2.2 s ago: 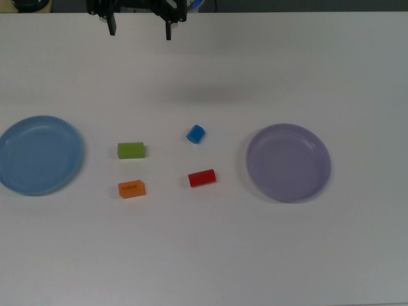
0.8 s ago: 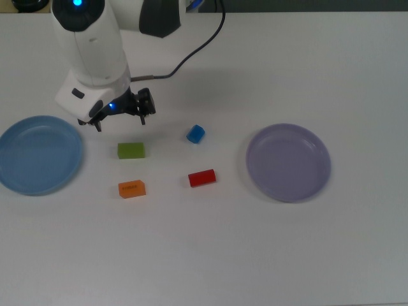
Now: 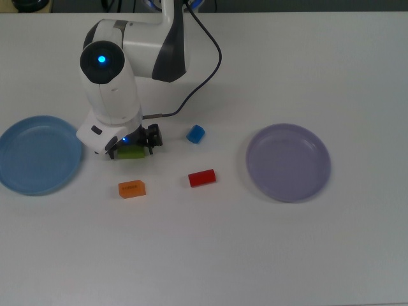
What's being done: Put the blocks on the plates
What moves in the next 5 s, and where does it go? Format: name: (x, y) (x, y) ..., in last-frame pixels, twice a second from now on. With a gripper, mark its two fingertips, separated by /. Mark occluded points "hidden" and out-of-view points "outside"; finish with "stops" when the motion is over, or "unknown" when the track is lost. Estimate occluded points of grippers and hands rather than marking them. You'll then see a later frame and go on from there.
green rectangular block: (131, 150) (133, 152) (64, 138) (26, 139) (36, 144) (42, 147) stops
orange block: (132, 189) (132, 189) (132, 189) (132, 189) (132, 189) (132, 189) (132, 189) (132, 189) (132, 189) (130, 189) (95, 181)
gripper: (114, 157)/(150, 152) (122, 158)/(147, 155) (53, 145)/(83, 146) (16, 143)/(43, 146) (25, 148)/(52, 151) (22, 148)/(60, 152) (45, 160)/(86, 162) (97, 173)/(137, 171) (116, 187)/(154, 184) (121, 189)/(143, 187) (98, 188)/(120, 188)

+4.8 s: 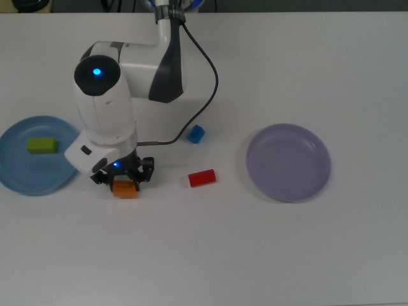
orange block: (125, 189) (54, 170) (31, 161) (34, 176) stops
red cylinder block: (202, 178) (202, 178) (202, 178) (202, 178) (202, 178) (202, 178) (202, 178) (202, 178) (200, 180) (215, 178) (268, 163)
gripper: (117, 189)/(138, 188) (38, 166)/(61, 170) (24, 159)/(46, 163) (18, 156)/(55, 163) (92, 160)/(134, 159) (162, 164)/(200, 158) (170, 168)/(206, 161) (178, 170)/(213, 162) (183, 181)/(212, 174) (193, 183)/(218, 177) (259, 165)/(283, 156)

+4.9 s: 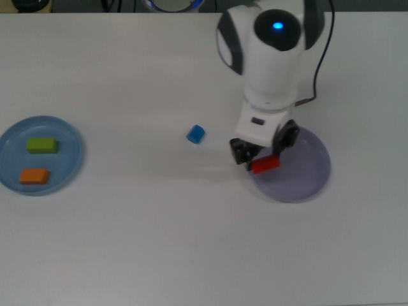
red cylinder block: (265, 164) (279, 161) stops
blue cube: (196, 134) (196, 134) (196, 134) (196, 134) (196, 134) (196, 134) (200, 134) (236, 130) (271, 141) (274, 143) (274, 143)
gripper: (247, 168)/(272, 159) (264, 164)/(287, 155) (257, 152)/(290, 143) (186, 119)/(225, 126) (181, 127)/(212, 142) (186, 130)/(208, 142) (189, 134)/(202, 140) (229, 131)/(244, 134) (267, 140)/(281, 141) (264, 145)/(295, 148) (221, 112)/(261, 122)

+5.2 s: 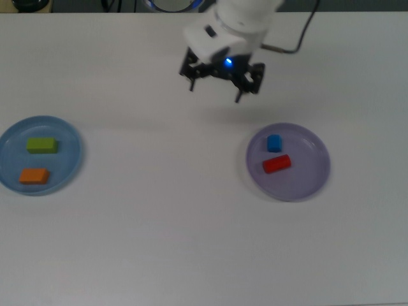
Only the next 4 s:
gripper: (193, 88)/(234, 98) (124, 41)/(171, 47) (114, 36)/(162, 42) (111, 36)/(159, 41) (91, 21)/(141, 24) (96, 23)/(146, 26) stops

